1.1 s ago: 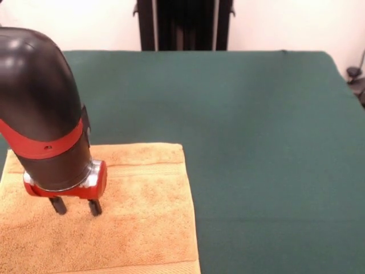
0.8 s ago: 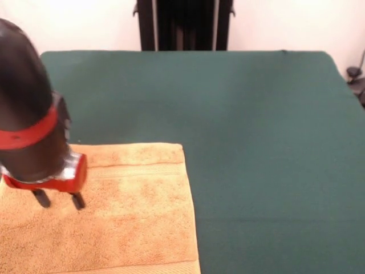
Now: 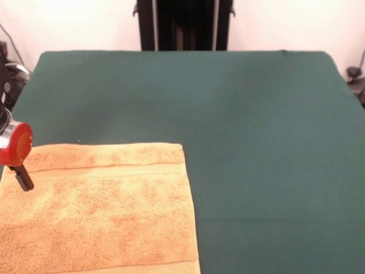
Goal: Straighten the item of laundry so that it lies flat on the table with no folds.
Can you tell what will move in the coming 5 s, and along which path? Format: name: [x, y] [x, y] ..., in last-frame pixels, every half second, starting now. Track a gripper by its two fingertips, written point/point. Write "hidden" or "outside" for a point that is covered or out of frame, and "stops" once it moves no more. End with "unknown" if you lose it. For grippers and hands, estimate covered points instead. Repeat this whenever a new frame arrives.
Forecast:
gripper: [24, 188]/outside [24, 188]/outside [39, 192]/[14, 189] [65, 192]/[42, 190] [75, 196]/[52, 194] [77, 195]/[54, 194] [79, 191]/[56, 190] [88, 177]/[66, 176] [91, 170]/[69, 170] [92, 168]/[71, 168] [95, 165]/[73, 164]

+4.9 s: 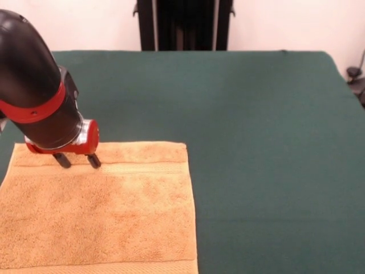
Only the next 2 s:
orange towel: [96, 215] [97, 208] [100, 198] [102, 191] [103, 188]
gripper: [94, 166]/[73, 165] [103, 154]/[82, 154] [112, 139]/[92, 139] [120, 128]/[102, 129] [136, 106]/[118, 108]

